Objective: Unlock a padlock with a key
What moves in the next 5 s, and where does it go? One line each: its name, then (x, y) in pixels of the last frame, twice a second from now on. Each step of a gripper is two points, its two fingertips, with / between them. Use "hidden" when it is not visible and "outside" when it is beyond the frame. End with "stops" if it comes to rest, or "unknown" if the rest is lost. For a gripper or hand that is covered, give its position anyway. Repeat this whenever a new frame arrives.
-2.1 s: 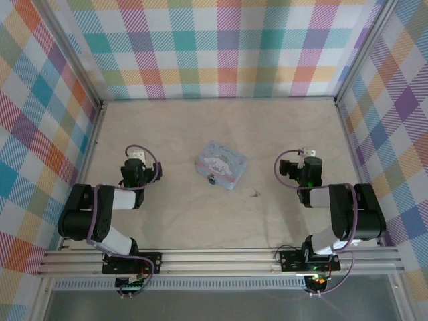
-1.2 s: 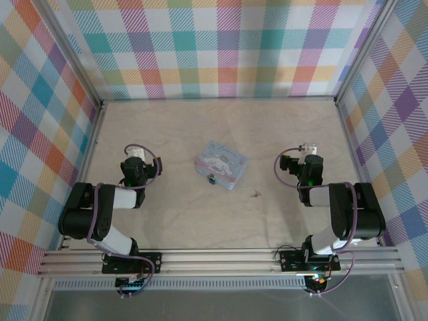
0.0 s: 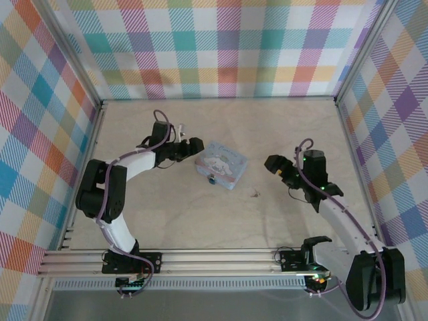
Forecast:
small blue padlock: (211, 179) (217, 183) (223, 184) (220, 178) stops
small metal keys on a ring: (255, 195) (255, 195) (255, 195) (255, 195) (255, 195) (255, 195) (255, 195) (256, 195) (257, 195) hidden (252, 163)
robot's left gripper: (193, 151)/(205, 147) (206, 156)/(215, 154) (200, 167)/(209, 165) (200, 158)/(210, 156) (195, 155)/(208, 153) (186, 164)/(200, 162) (200, 182)/(215, 182) (201, 183)/(215, 183) (201, 185)/(215, 185) (202, 180)/(216, 180) (220, 157)/(229, 157)
robot's right gripper: (266, 159)/(278, 168) (244, 167)/(256, 175) (233, 153)/(243, 159) (230, 145)/(242, 151) (231, 148)/(244, 153) (252, 163)/(266, 167) (254, 186)/(267, 190) (254, 190)/(262, 192) (257, 190)/(258, 190) (258, 173)/(258, 173) (255, 157)/(255, 157)

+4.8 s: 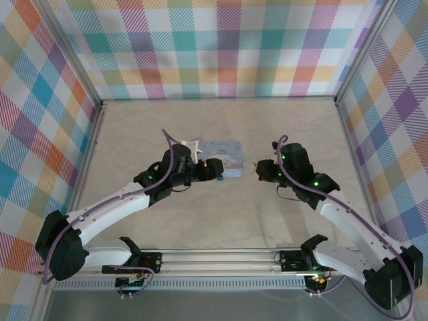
small metal keys on a ring: (254, 165) (249, 160) (244, 157) (241, 157) (240, 156) (237, 159) (234, 159) stops
robot's left gripper: (212, 166)/(223, 165) (224, 152)/(232, 152) (231, 149)/(237, 150) (236, 149)/(240, 149) (239, 149)/(239, 149) (237, 152)/(237, 152) (229, 150)/(229, 150) stops
robot's right gripper: (257, 163)/(258, 163) (252, 155)/(252, 155) (247, 153)/(247, 153) (244, 153)/(244, 153) (242, 154)/(243, 154) (240, 154)/(251, 152) (239, 154)/(246, 154) (237, 152)/(241, 152) (235, 154)/(237, 154) stops

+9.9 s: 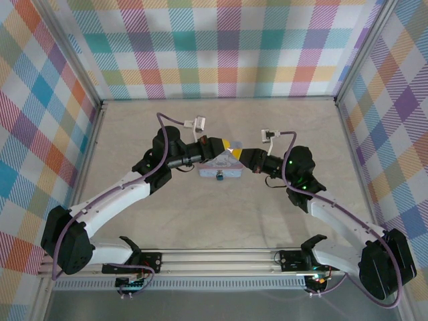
small metal keys on a ring: (229, 150) (231, 151) (235, 151) (239, 146) (237, 137) (236, 132) hidden hidden hidden hidden hidden
robot's left gripper: (229, 144)/(229, 144) (229, 144)/(229, 144) (221, 146)/(228, 144) (206, 179)/(216, 177) (210, 178)/(222, 176) (203, 166)/(215, 165) (203, 166)/(218, 165) (209, 174)/(224, 177) (216, 170)/(229, 176) (224, 172)/(234, 177) (226, 172)/(237, 177)
robot's right gripper: (234, 149)/(234, 149) (234, 149)/(234, 149) (237, 150)/(237, 150) (244, 143)/(245, 143) (240, 135)/(241, 135) (237, 128)/(237, 128) (235, 126)/(235, 126) (234, 128)/(234, 128) (233, 130)/(233, 130) stops

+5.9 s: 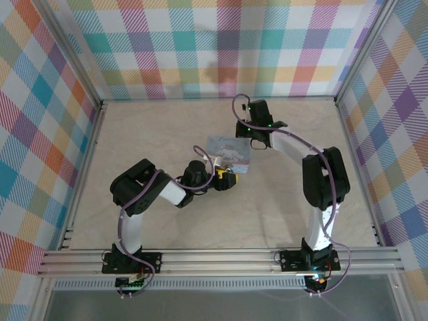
light blue cartoon tin box: (228, 154) (228, 154) (228, 153) (225, 154) (223, 155) (221, 156) (220, 156) stops
small blue padlock: (228, 171) (228, 171) (228, 170) (226, 171) (223, 172) (221, 172) (220, 172) (219, 172) (218, 172) stops
robot's left gripper: (230, 172)/(239, 177) (230, 172)/(239, 176) (232, 171)/(241, 175) (231, 172)/(239, 175) (229, 173)/(235, 175) (225, 174)/(230, 175) (227, 172)/(234, 173) (226, 172)/(232, 173) (221, 174)/(227, 174) (218, 175)/(222, 175) (219, 175)/(220, 175)
robot's right gripper: (239, 125)/(240, 125) (254, 135)/(254, 135) (251, 142)/(251, 142) (249, 143)/(250, 143) (247, 144)/(248, 144) (245, 145)/(245, 145) (245, 145)/(245, 145) (244, 146)/(244, 146) (241, 148)/(242, 149) stops

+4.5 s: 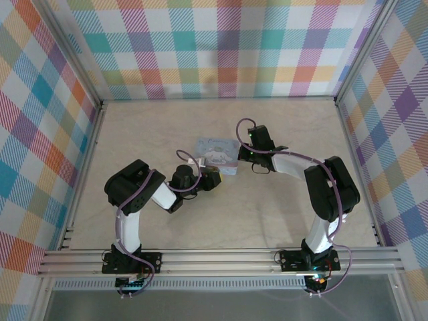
light blue cartoon tin box: (217, 156) (217, 156) (219, 156) (221, 156) (221, 154) (222, 153) stops
small blue padlock: (216, 173) (215, 173) (215, 173) hidden (218, 167) (220, 163) (222, 158) stops
small metal keys on a ring: hidden hidden hidden hidden (246, 172) (241, 171) (236, 170) (232, 168) (231, 166) (230, 163) (231, 161)
robot's left gripper: (218, 175)/(222, 175) (219, 175)/(220, 175) (219, 176)/(220, 176) (220, 175)/(221, 174) (219, 171)/(220, 170) (222, 164)/(223, 163) (226, 159)/(227, 158) stops
robot's right gripper: (241, 149)/(241, 149) (241, 150)/(242, 150) (244, 149)/(245, 149) (250, 153)/(251, 154) (249, 165)/(249, 165) (246, 170)/(246, 170) (238, 169)/(238, 170) (236, 167)/(236, 168) (234, 165)/(234, 165) (234, 163)/(234, 163) (234, 159)/(234, 159)

